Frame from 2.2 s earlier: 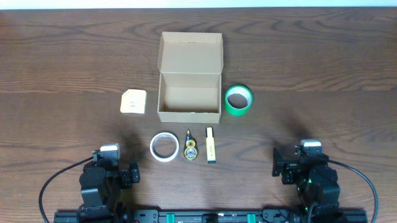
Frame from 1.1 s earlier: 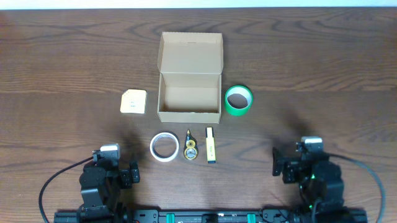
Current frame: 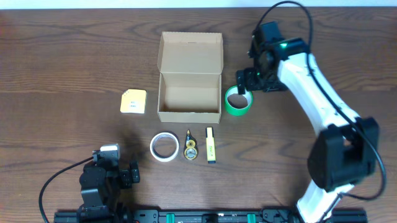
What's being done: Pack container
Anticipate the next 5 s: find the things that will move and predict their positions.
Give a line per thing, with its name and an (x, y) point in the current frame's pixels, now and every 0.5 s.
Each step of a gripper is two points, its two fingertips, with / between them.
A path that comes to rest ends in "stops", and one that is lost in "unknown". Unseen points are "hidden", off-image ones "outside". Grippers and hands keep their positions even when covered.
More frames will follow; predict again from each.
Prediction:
green tape roll: (238, 100) (242, 100) (241, 96) (221, 83) (198, 91) (198, 94) stops
robot's right gripper: (240, 90)/(269, 88) (244, 99)/(255, 98) (262, 94)/(263, 94) (225, 73)/(225, 73) (206, 83)/(207, 83) (205, 87)/(206, 86) (203, 87)/(207, 84) (194, 81)/(206, 70) (234, 134)/(260, 125) (210, 159)/(237, 164) (206, 151)/(228, 161)

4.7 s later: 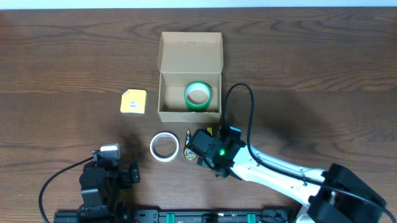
yellow highlighter: (210, 145) (212, 145) (213, 145) hidden hidden hidden hidden hidden (200, 98) stops
robot's right gripper: (207, 157)/(232, 165) (209, 150)/(224, 157) (215, 152)/(220, 154) (221, 154)/(227, 155) (201, 118)/(207, 118) (204, 99)/(209, 97) (203, 102)/(209, 98) (197, 93)/(210, 86) (226, 143)/(253, 140) (188, 159)/(212, 162) (181, 146)/(204, 152)

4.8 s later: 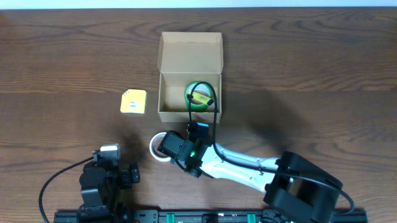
robot's right gripper: (179, 152)/(203, 157) (184, 144)/(208, 150) (191, 146)/(201, 149) (193, 151)/(202, 153) (190, 143)/(200, 144) (189, 113)/(200, 113) (203, 90)/(213, 90) (200, 91)/(210, 91) (189, 86)/(213, 84) (218, 94)/(253, 89) (274, 140)/(311, 136)

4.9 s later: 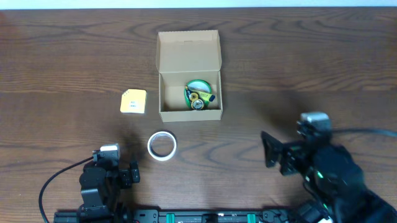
robot's left gripper: (102, 157)/(133, 156) (102, 157)/(133, 156) (102, 157)/(133, 156) (102, 157)/(133, 156) (101, 151)/(132, 148) (87, 100)/(120, 93) (104, 95)/(132, 88) (112, 89)/(138, 85) (122, 99)/(148, 100) (123, 102)/(148, 101) (122, 106)/(148, 107)
robot's right gripper: (264, 134)/(300, 129) (284, 143)/(322, 142) (283, 150)/(316, 152) (282, 155)/(314, 155) stops

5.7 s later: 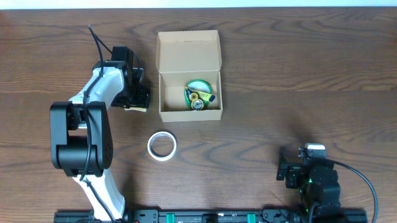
yellow sticky note pad: (136, 100) (154, 90) (172, 80) (179, 85) (176, 91) (174, 95) stops
white tape roll: (162, 146) (162, 146) (162, 146) (162, 146) (162, 146) (162, 146) (162, 146) (162, 146) (162, 146) (167, 123) (173, 93)
robot's left gripper: (126, 103)/(146, 105) (119, 83)/(140, 84) (142, 70)/(164, 75) (170, 88)/(188, 92) (166, 92)/(191, 97) (164, 77)/(194, 81) (145, 130)/(175, 120) (146, 166)/(162, 147) (156, 165)/(165, 152) (161, 156)/(162, 155) (162, 99)/(162, 99)

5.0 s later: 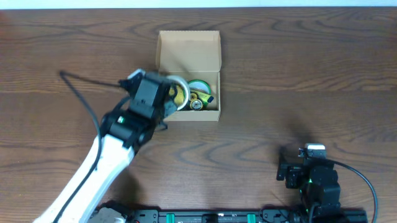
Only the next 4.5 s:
white tape roll: (173, 93) (173, 87) (180, 93) (181, 98) stops
robot's left gripper: (162, 99)/(162, 99) (162, 94)/(163, 94) (168, 99)/(170, 98) (160, 100)/(183, 93) (154, 71)/(184, 64) (141, 62)/(176, 55) (132, 65)/(167, 57) (99, 58)/(131, 42) (114, 54)/(115, 54) (141, 59)/(141, 58)
robot's right gripper: (281, 155)/(313, 155) (281, 155)/(313, 155) (281, 155)/(314, 155) (281, 155)/(313, 155) (281, 155)/(314, 155) (281, 155)/(313, 155) (287, 132)/(323, 130) (266, 63)/(300, 56) (264, 58)/(264, 58) (243, 63)/(243, 63)

